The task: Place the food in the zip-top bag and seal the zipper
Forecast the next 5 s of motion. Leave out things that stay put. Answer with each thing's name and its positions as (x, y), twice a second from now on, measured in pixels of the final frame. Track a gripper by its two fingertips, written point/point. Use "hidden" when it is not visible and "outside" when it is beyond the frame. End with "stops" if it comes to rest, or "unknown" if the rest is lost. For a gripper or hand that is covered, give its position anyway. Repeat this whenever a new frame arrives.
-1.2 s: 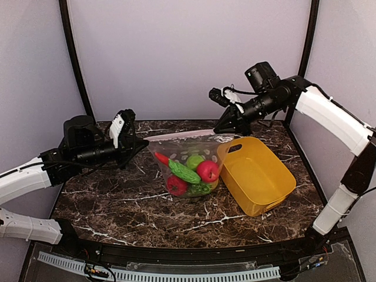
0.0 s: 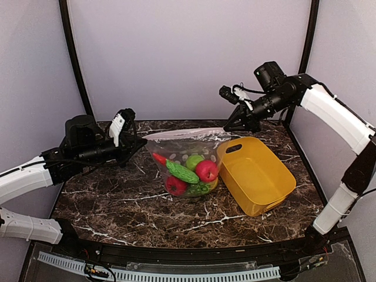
clear zip-top bag: (187, 159) (187, 159) (186, 160) (186, 161) (185, 161) (185, 164) stops
white zipper slider: (226, 129) (225, 130) (223, 131) (223, 132) (221, 132) (213, 130) stops
bumpy green cucumber: (182, 172) (180, 172) (179, 173) (178, 174) (177, 175) (177, 177) (177, 178) (178, 180) stops
yellow lemon: (210, 182) (209, 182) (209, 183) (209, 183) (210, 183) (215, 186) stops
robot's left gripper: (146, 141)/(146, 141) (144, 140)/(144, 140) (143, 141)/(143, 141) (143, 141)/(143, 142) (138, 110)/(148, 118) (202, 122)/(208, 132) (209, 127)/(211, 133) (211, 129)/(213, 134) stops
robot's right gripper: (225, 129)/(225, 128) (226, 130)/(226, 128) (229, 143)/(229, 136) (225, 138)/(225, 137) (222, 138)/(222, 138) (214, 135)/(214, 134) (214, 136)/(214, 135) stops

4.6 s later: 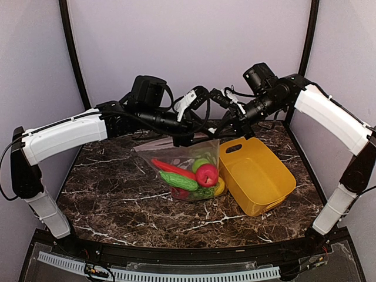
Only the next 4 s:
clear zip-top bag: (186, 166) (186, 166) (186, 166) (187, 166) (194, 165) (196, 165) (196, 164) (197, 175) (199, 203)
white zipper slider: (212, 130) (213, 131) (213, 131) (200, 136) (169, 150) (157, 154) (154, 151) (154, 170) (153, 223)
red apple: (207, 176) (207, 176) (207, 176) (208, 175) (212, 171) (213, 171) (212, 171) (213, 181) (216, 205)
bumpy green cucumber: (179, 181) (179, 182) (179, 182) (180, 180) (188, 181) (190, 181) (189, 180) (189, 190) (189, 216)
orange-red carrot: (175, 170) (175, 170) (175, 170) (176, 169) (179, 170) (180, 170) (180, 170) (180, 180) (182, 206)
green apple: (201, 167) (201, 167) (201, 167) (201, 166) (201, 165) (201, 165) (201, 165) (203, 171) (207, 186)
red tomato: (180, 189) (181, 189) (181, 189) (182, 189) (184, 191) (185, 191) (185, 190) (184, 191) (184, 196)
robot's left gripper: (209, 129)/(212, 137) (212, 133)/(213, 137) (212, 134)/(212, 135) (199, 136)/(200, 137) (167, 152)/(167, 153) (155, 155)/(156, 157) (155, 150)/(159, 155) (146, 132)/(159, 145) (114, 104)/(135, 115)
robot's right gripper: (214, 136)/(214, 136) (213, 138)/(213, 137) (213, 138)/(213, 138) (217, 133)/(217, 133) (227, 130)/(227, 129) (227, 129)/(227, 129) (227, 126)/(227, 126) (230, 113)/(231, 104) (258, 93)/(271, 85)

